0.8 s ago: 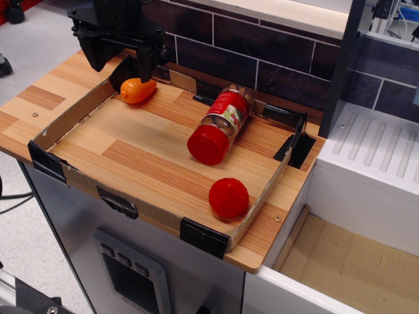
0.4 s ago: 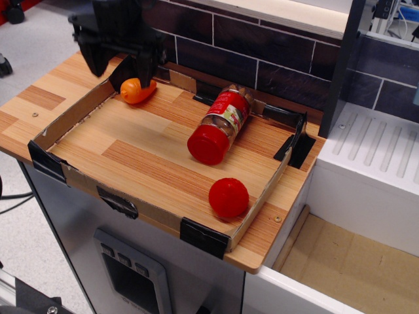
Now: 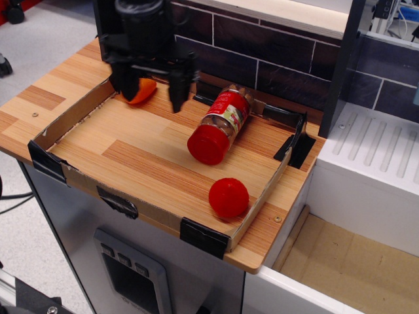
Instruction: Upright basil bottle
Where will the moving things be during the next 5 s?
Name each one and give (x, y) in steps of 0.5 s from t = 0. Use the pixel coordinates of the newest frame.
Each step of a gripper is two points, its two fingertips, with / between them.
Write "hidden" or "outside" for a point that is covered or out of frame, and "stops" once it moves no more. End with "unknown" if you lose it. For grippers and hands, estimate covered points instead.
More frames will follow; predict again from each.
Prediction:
spice bottle with red cap: (221, 125) (221, 125) (221, 125) (221, 125) (220, 125) (220, 125) (215, 121) (204, 112) (201, 95) (195, 95) (187, 109)
black robot gripper: (130, 100)/(177, 112) (159, 125)/(208, 137) (172, 130)/(221, 143) (177, 144)/(225, 158) (178, 155)/(225, 170) (180, 158)/(224, 173) (176, 150)/(220, 163) (166, 126)/(213, 137) (165, 101)/(214, 109) (161, 95)/(212, 101) (155, 103)/(207, 107)

